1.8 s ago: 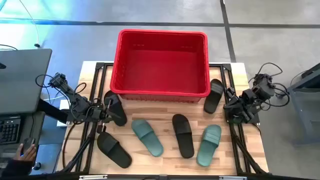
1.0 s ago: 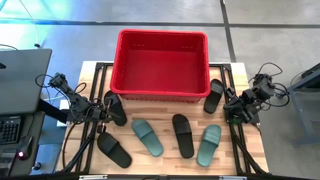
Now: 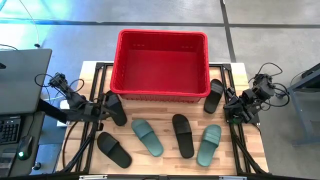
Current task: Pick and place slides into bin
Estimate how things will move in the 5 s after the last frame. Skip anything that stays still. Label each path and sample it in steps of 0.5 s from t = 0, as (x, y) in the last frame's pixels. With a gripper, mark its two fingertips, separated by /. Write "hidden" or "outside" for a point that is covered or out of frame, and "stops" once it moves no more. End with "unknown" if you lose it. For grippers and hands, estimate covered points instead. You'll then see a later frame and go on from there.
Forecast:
robot's left gripper: (116, 114)/(116, 115) (103, 75)/(103, 75) (111, 86)/(112, 87) (120, 93)/(120, 93) (116, 85)/(116, 86) (116, 85)/(116, 86) (117, 90)/(117, 90) (118, 92)/(118, 93) (118, 94)/(118, 95) stops
robot's right gripper: (224, 108)/(224, 108) (224, 109)/(224, 108) (225, 106)/(225, 106) (245, 81)/(245, 81) (250, 101)/(250, 100) (202, 106)/(202, 106) (195, 130)/(196, 128) (207, 126)/(209, 123) (206, 116)/(209, 110) (206, 113)/(208, 108) (206, 112)/(206, 112)

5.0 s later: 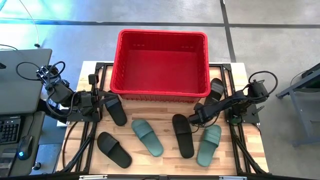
black slide with ribbed strap: (214, 95) (201, 114) (197, 95) (192, 76) (189, 60) (188, 63) (186, 65) (186, 67) (186, 70) stops
robot's left gripper: (118, 96)/(119, 97) (118, 96)/(119, 97) (119, 97)/(119, 98) (123, 100)/(123, 101) (123, 100)/(123, 101) (123, 100)/(123, 101) (123, 100)/(123, 100) (123, 100)/(123, 101) (123, 102)/(123, 103) (123, 102)/(123, 103) (124, 120)/(122, 124)
robot's right gripper: (206, 112)/(206, 112) (196, 126)/(196, 126) (176, 123)/(176, 123) (189, 75)/(189, 75) (185, 77)/(185, 76) (184, 74)/(185, 73) (183, 73)/(185, 71) (183, 79)/(188, 76) (177, 86)/(181, 84) (168, 76)/(173, 74) (167, 70)/(169, 65)

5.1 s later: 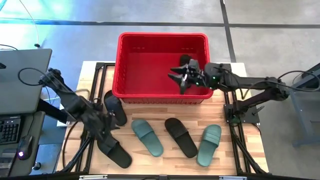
robot's left gripper: (123, 123)/(121, 128) (122, 126)/(122, 132) (126, 133)/(126, 139) (124, 132)/(124, 137) (124, 132)/(125, 136) (125, 135)/(125, 135) (126, 135)/(126, 135) (124, 126)/(125, 131) (125, 121)/(126, 128) (123, 119)/(124, 124) (120, 118)/(121, 124)
robot's right gripper: (168, 74)/(170, 70) (168, 91)/(170, 87) (169, 94)/(170, 89) (170, 102)/(170, 98) (170, 103)/(171, 98) (170, 103)/(172, 98) stops

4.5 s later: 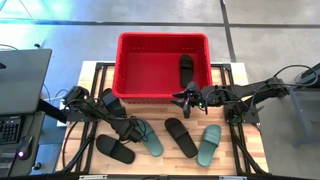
black slide with ribbed strap: (114, 105) (115, 107) (116, 108) (120, 109) (137, 106) (148, 76) (161, 70) (171, 71) stops
robot's left gripper: (123, 119)/(124, 124) (120, 118)/(121, 124) (120, 119)/(121, 123) (121, 127)/(121, 128) (128, 137)/(128, 138) (141, 97)/(141, 97) (161, 80)/(161, 81) (173, 77)/(173, 78) (171, 72)/(171, 72) (171, 75)/(170, 81) (179, 64)/(178, 71)
robot's right gripper: (171, 100)/(172, 96) (171, 101)/(172, 96) (171, 98)/(173, 94) (171, 98)/(173, 93) (171, 98)/(173, 94) (172, 101)/(173, 97) (174, 120)/(173, 116) (179, 125)/(179, 121) (177, 121)/(178, 117) (177, 120)/(178, 116) (181, 129)/(182, 124)

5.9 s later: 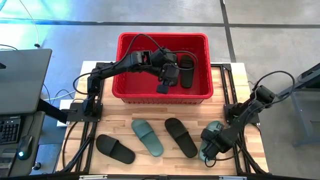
teal slide: (211, 141) (212, 140) (212, 138) (207, 139) (198, 141) (186, 138) (171, 79) (150, 69) (145, 71) (139, 72) (137, 73)
robot's left gripper: (179, 76)/(177, 82) (179, 76)/(177, 82) (178, 76)/(177, 83) (179, 81)/(178, 87) (170, 79)/(168, 86) (150, 68)/(148, 77) (144, 64)/(143, 73) (132, 45)/(133, 54) (131, 50)/(132, 59) (129, 57)/(129, 65) (126, 66)/(125, 74)
robot's right gripper: (212, 143)/(214, 139) (208, 137)/(210, 133) (211, 136)/(213, 132) (212, 131)/(213, 129) (208, 132)/(208, 132) (189, 122)/(189, 122) (173, 67)/(173, 67) (151, 60)/(151, 60) (145, 61)/(146, 60) (139, 62)/(142, 56) (140, 79)/(143, 74)

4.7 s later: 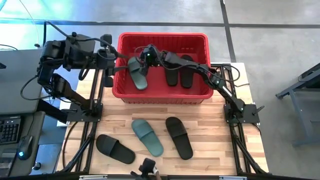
teal slide: (147, 138) (147, 138) (147, 138) (147, 138) (147, 136) (145, 134) (146, 133) (150, 117) (157, 65) (157, 63) (159, 69)
robot's left gripper: (128, 59)/(128, 67) (127, 75)/(126, 83) (130, 86)/(129, 93) (130, 85)/(129, 92) (130, 83)/(130, 90) (130, 82)/(130, 89) (129, 82)/(129, 89) (127, 78)/(127, 85) (122, 67)/(123, 75) stops
robot's right gripper: (139, 65)/(143, 59) (143, 90)/(144, 85) (150, 122)/(148, 115) (151, 133)/(148, 125) (149, 132)/(147, 124) (145, 126)/(145, 122) (145, 131)/(144, 131) (151, 108)/(151, 108) (165, 51)/(165, 51) (161, 56)/(161, 56) (159, 61)/(162, 59)

